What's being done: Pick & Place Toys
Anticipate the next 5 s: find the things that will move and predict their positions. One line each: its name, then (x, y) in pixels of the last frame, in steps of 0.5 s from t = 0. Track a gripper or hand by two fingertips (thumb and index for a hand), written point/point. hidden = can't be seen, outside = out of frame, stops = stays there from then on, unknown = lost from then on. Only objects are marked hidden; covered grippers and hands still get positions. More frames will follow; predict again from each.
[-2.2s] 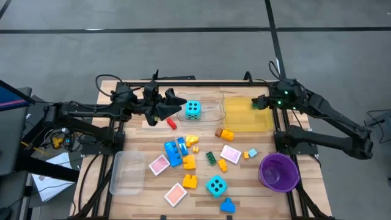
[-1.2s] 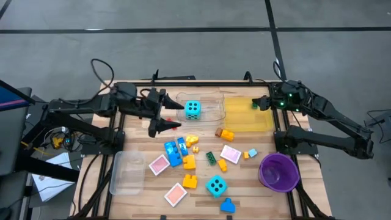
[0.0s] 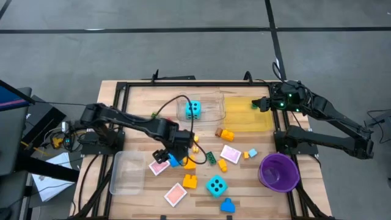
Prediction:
large blue building block: (173, 153) (173, 153) (173, 153) (174, 153) (175, 153) (176, 152) (182, 145) (187, 135) (191, 125) (193, 121) (193, 120)
robot's left gripper: (183, 149)/(171, 158) (178, 147)/(166, 155) (177, 147)/(166, 154) (178, 147)/(167, 155) (177, 148)/(168, 154) (176, 146)/(169, 153) (180, 138)/(174, 147) (186, 122)/(183, 132) (188, 114)/(186, 124) (191, 111)/(189, 122) (190, 108)/(188, 118)
robot's right gripper: (252, 101)/(257, 100) (252, 101)/(257, 100) (252, 101)/(257, 100) (252, 101)/(257, 100) (252, 102)/(258, 101) (252, 102)/(258, 101) (249, 104)/(254, 101) (235, 107)/(239, 107) (213, 117)/(217, 117) (200, 116)/(205, 113) (195, 123)/(200, 119)

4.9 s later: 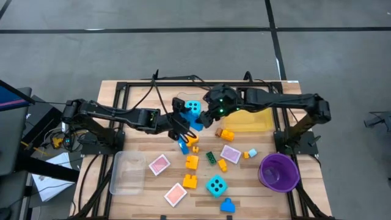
large blue building block: (192, 120) (193, 118) (193, 116) (194, 113) (205, 108) (220, 105) (241, 106) (241, 108) (236, 109) (236, 107) (232, 109)
human hand on the left: outside outside outside (349, 96)/(347, 101) (324, 71)/(324, 78) (309, 57)/(310, 64) outside outside outside outside outside
robot's left gripper: (190, 109)/(188, 119) (192, 107)/(191, 117) (192, 107)/(191, 115) (190, 103)/(190, 111) (185, 97)/(187, 107) (172, 87)/(178, 97) stops
robot's right gripper: (195, 122)/(200, 118) (195, 124)/(200, 120) (196, 123)/(200, 120) (195, 122)/(198, 119) (207, 112)/(211, 110) (228, 109)/(232, 106) (243, 114)/(248, 112) (242, 114)/(247, 113) (235, 115)/(240, 114) (234, 112)/(239, 112) (231, 113)/(236, 113)

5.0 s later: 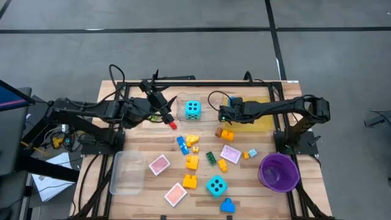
human hand on the left: outside outside outside outside outside outside (281, 9)/(277, 12) (337, 82)/(331, 83) (335, 87)/(332, 83) outside outside
robot's left gripper: (170, 86)/(176, 95) (170, 86)/(176, 95) (170, 86)/(176, 95) (170, 86)/(176, 95) (170, 87)/(177, 96) (166, 87)/(176, 97) (142, 104)/(155, 108) (147, 113)/(158, 119) (148, 111)/(159, 117) (149, 114)/(159, 120) (150, 118)/(157, 122)
robot's right gripper: (231, 113)/(236, 113) (229, 114)/(234, 114) (227, 114)/(234, 113) (230, 108)/(238, 107) (235, 105)/(242, 102) (243, 100)/(249, 97) (242, 100)/(248, 98) stops

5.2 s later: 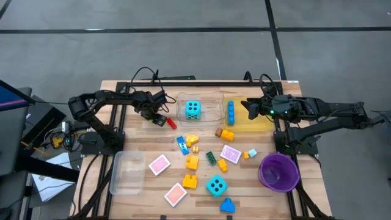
lime green building block: (153, 117) hidden (169, 122) (175, 127) (181, 132) (181, 134) (181, 136) (181, 138) (180, 141) (195, 139) (224, 129)
robot's left gripper: (152, 119)/(156, 121) (155, 119)/(159, 121) (161, 123)/(164, 125) (179, 131)/(178, 133) (184, 142)/(182, 144) (183, 143)/(180, 145) (182, 143)/(179, 144) (182, 143)/(178, 144) (185, 139)/(179, 141) (184, 130)/(176, 132) (184, 129)/(176, 131)
robot's right gripper: (241, 102)/(246, 99) (241, 103)/(247, 100) (232, 109)/(238, 103) (213, 122)/(215, 113) (195, 132)/(194, 122) (185, 143)/(182, 132) (181, 145)/(177, 134) (180, 144)/(177, 137) (181, 144)/(179, 140) (198, 142)/(197, 138) (226, 131)/(227, 127)

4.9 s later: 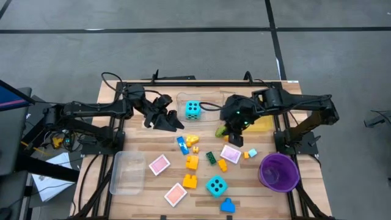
lime green building block: (221, 131) (232, 125) hidden hidden hidden hidden hidden hidden hidden (229, 108) (229, 108)
robot's left gripper: (184, 129)/(176, 131) (184, 129)/(176, 131) (184, 128)/(176, 131) (185, 127)/(178, 129) (186, 127)/(180, 129) (187, 126)/(180, 129) (187, 126)/(180, 129) (187, 126)/(180, 129) (187, 126)/(180, 129) (187, 123)/(178, 127) (189, 113)/(181, 119)
robot's right gripper: (223, 133)/(224, 129) (236, 126)/(238, 123) (237, 114)/(240, 112) (233, 104)/(236, 104) (229, 102)/(233, 102) (229, 101)/(232, 100) (228, 101)/(232, 100) (227, 100)/(232, 99) (225, 97)/(232, 95) (230, 106)/(233, 102) (233, 114)/(235, 108)

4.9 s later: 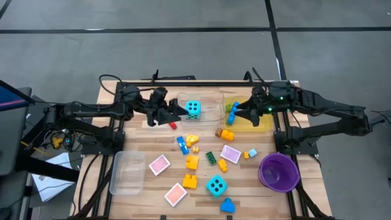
robot's left gripper: (189, 114)/(181, 119) (178, 105)/(168, 114) (163, 99)/(152, 110) (166, 101)/(155, 112) (161, 100)/(150, 111) (155, 100)/(141, 112) (152, 111)/(136, 122) (152, 112)/(137, 123) (159, 114)/(144, 124) (165, 115)/(152, 125) (165, 115)/(152, 125)
robot's right gripper: (233, 113)/(235, 108) (232, 119)/(233, 113) (235, 135)/(234, 128) (235, 154)/(235, 150) (219, 182)/(227, 177) (216, 191)/(227, 182) (210, 186)/(225, 174) (207, 192)/(220, 180) (208, 193)/(222, 182) (209, 192)/(222, 180) (212, 196)/(226, 184)

